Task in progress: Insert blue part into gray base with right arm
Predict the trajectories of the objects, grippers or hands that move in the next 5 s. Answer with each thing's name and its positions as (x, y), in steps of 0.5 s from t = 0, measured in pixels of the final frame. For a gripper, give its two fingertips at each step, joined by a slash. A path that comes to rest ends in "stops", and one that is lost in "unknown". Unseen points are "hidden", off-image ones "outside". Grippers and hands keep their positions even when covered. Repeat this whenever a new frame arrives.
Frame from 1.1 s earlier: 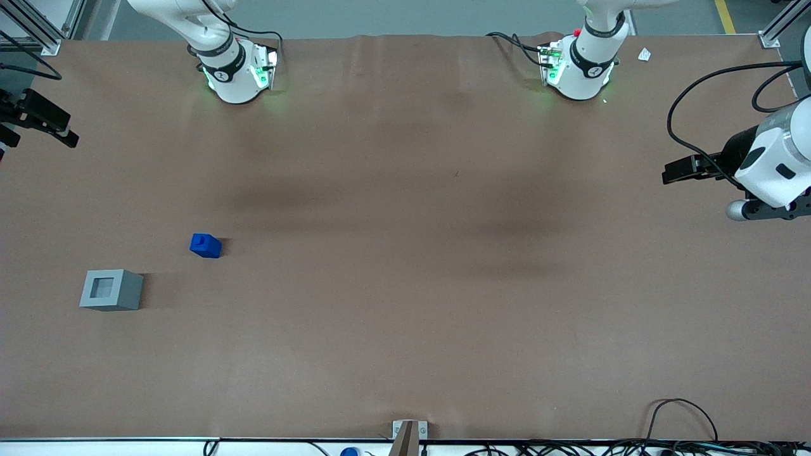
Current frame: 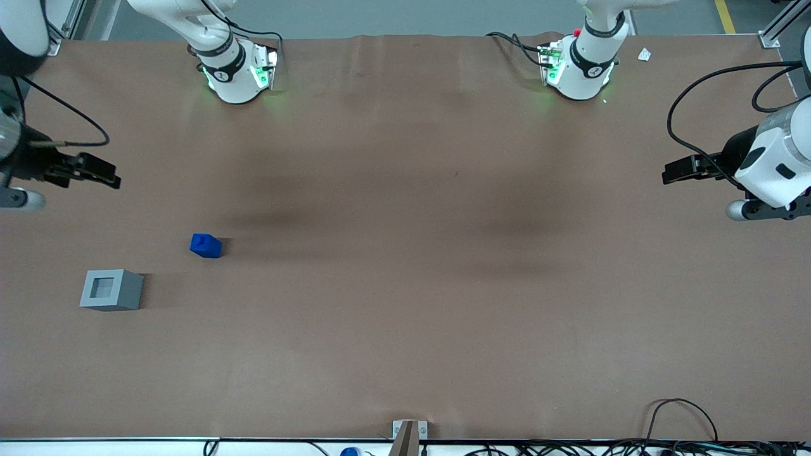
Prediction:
small blue block part: (205, 246) (205, 246) (205, 246) (205, 246) (205, 246) (200, 251) (147, 261) (102, 274) (84, 285) stops
gripper: (72, 184)/(118, 184) (124, 213)/(164, 214) (154, 234)/(189, 235) (176, 244)/(208, 245) (190, 243)/(214, 244) (189, 247)/(206, 248) (131, 251)/(151, 253) (85, 273)/(107, 274) (69, 284)/(89, 286) stops

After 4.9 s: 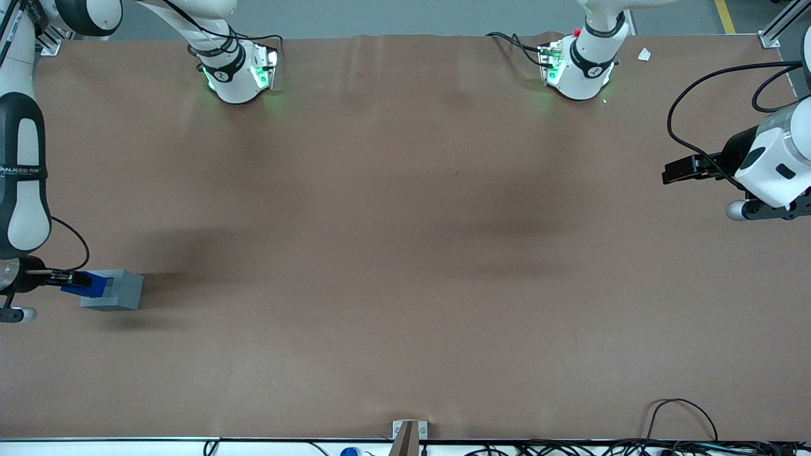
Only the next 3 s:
gripper: (70, 282)/(90, 283) (76, 282)/(96, 282) (78, 282)/(97, 282) (77, 286)/(97, 286) (80, 286)/(99, 287) (63, 290)/(100, 290) (10, 252)/(57, 250)

